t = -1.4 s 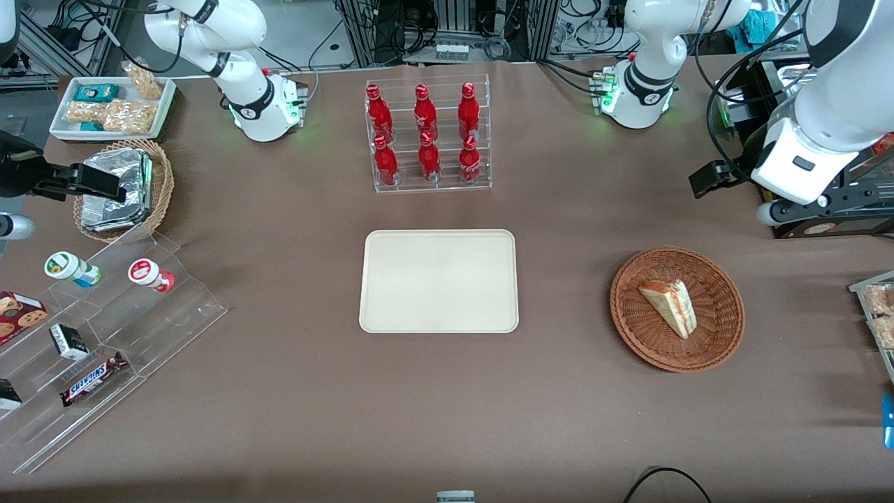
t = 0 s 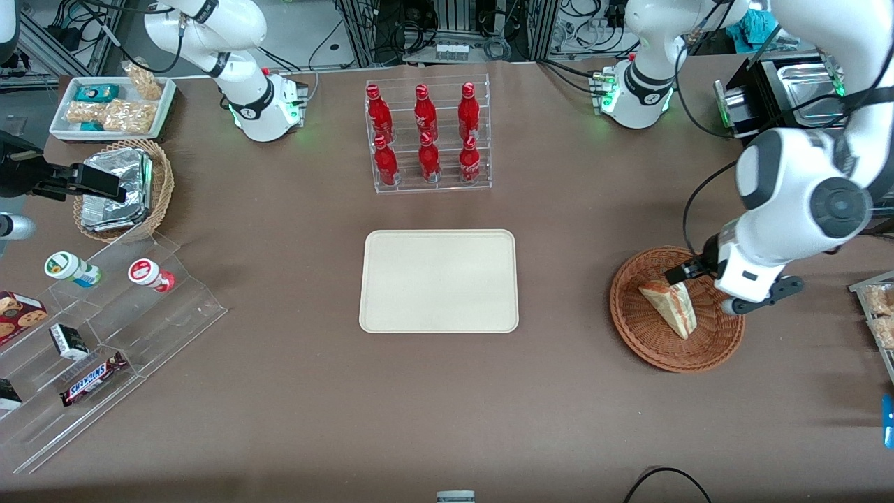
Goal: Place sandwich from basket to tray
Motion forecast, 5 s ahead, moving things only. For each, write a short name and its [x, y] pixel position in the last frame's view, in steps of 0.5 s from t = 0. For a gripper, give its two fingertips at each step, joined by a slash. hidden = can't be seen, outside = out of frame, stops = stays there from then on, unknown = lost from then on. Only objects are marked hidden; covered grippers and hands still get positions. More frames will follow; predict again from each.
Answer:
wedge sandwich: [670, 306] [670, 306] [670, 306] [670, 306] [670, 306] [670, 306] [670, 306] [647, 308] [597, 302] [516, 286] [441, 272]
gripper: [672, 277]/[711, 261] [658, 289]/[690, 267] [648, 308]/[677, 286] [653, 314]/[682, 291] [666, 311]/[694, 287] [661, 307]/[688, 283] [659, 304]/[676, 288] [664, 302]/[670, 297] [576, 286]/[582, 284] [468, 266]/[476, 265] [439, 261]/[448, 260]

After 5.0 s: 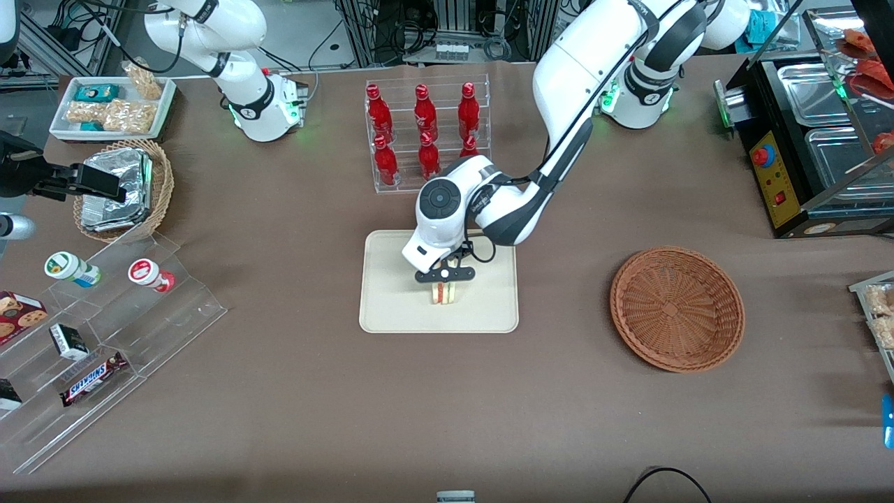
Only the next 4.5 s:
gripper: [440, 261]/[448, 261] [428, 262]/[457, 260] [467, 276]/[506, 267] [573, 244]/[622, 234] [698, 191]/[754, 184] [712, 175]/[770, 170] [701, 167]/[759, 162] [708, 161]/[767, 155] stops

